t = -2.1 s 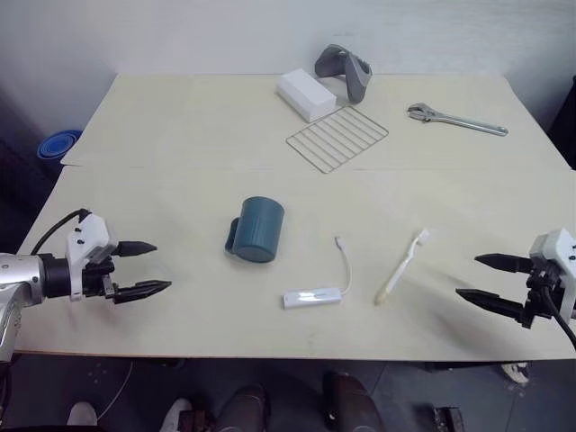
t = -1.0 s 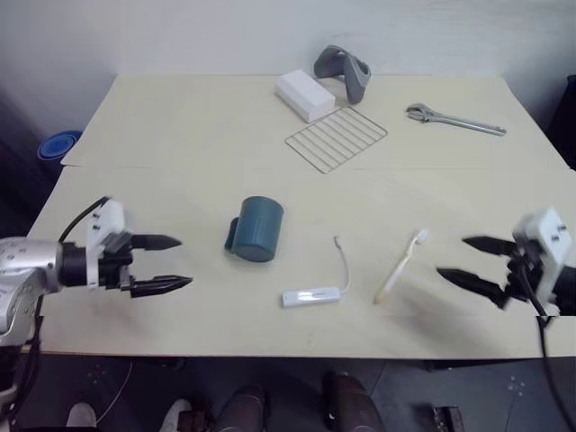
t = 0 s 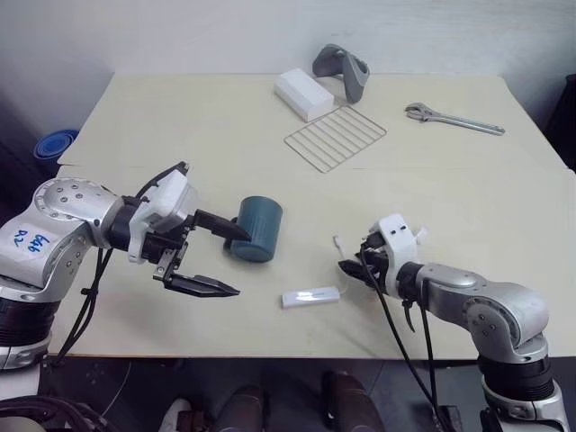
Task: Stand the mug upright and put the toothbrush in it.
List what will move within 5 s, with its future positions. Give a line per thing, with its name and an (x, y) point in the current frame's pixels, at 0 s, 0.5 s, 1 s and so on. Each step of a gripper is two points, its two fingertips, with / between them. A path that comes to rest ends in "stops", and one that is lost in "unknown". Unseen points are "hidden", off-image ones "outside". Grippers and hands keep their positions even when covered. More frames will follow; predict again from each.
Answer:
teal mug: (256, 229) (256, 229) (262, 228) (250, 229) (250, 229) (258, 227) (266, 225) (270, 228) (275, 230) (303, 226) (322, 207)
white toothbrush: (401, 266) (401, 266) (411, 268) (396, 260) (396, 260) (403, 262) (410, 264) (413, 266) stops
white USB hub with cable: (319, 287) (316, 286) (491, 191) (548, 253) (526, 255) (536, 260) (544, 265) hidden hidden (561, 273) hidden
left gripper: (251, 239)/(240, 293) (246, 222)/(239, 274) (269, 217)/(259, 267) (277, 211)/(268, 260) (229, 182)/(240, 220) (235, 206)/(239, 226) (242, 225)/(240, 230) (251, 223)/(249, 231) (260, 220)/(257, 231) (290, 205)/(287, 216) (302, 178)/(303, 188)
right gripper: (354, 255)/(337, 262) (339, 257)/(336, 260) (517, 185)/(517, 190) (533, 258)/(530, 261) (538, 207)/(498, 222) (452, 215)/(427, 246) (384, 222)/(371, 266) (388, 224)/(374, 267) (393, 227)/(377, 268) (399, 228)/(379, 266) (410, 221)/(388, 253)

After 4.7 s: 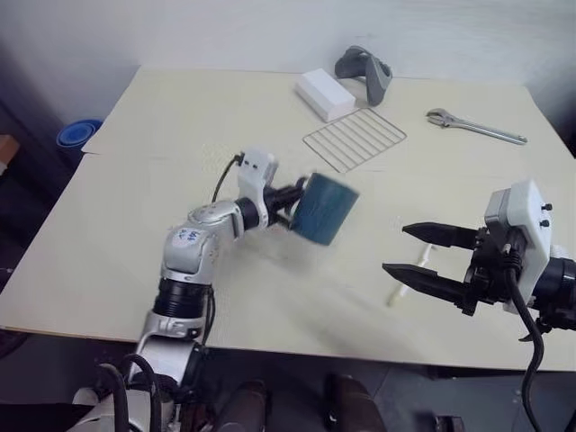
teal mug: (321, 209) (322, 205) (311, 219) (312, 224) (305, 224) (295, 224) (295, 224) (292, 224) (287, 225) stops
white toothbrush: (416, 268) (416, 268) (416, 268) (411, 266) (404, 264) (397, 261) (404, 259) (362, 220) (307, 173) (274, 150) (281, 182)
white USB hub with cable: (555, 270) hidden (555, 270) (550, 267) (539, 262) (527, 256) (527, 256) (522, 253) (517, 250) stops
left gripper: (305, 179)/(304, 192) (301, 178)/(303, 185) (282, 195)/(291, 212) (256, 206)/(278, 234) (255, 206)/(257, 247) (264, 199)/(248, 250) (268, 194)/(252, 243) (250, 184)/(242, 230) (227, 174)/(227, 216) (217, 166)/(222, 205) (224, 162)/(229, 201)
right gripper: (401, 229)/(382, 265) (416, 216)/(392, 246) (422, 215)/(396, 243) (419, 225)/(394, 249) (421, 232)/(393, 245) (412, 242)/(388, 243) (400, 248)/(391, 250) (355, 206)/(348, 209) (301, 152)/(294, 156) (274, 116)/(262, 122) (301, 101)/(266, 115)

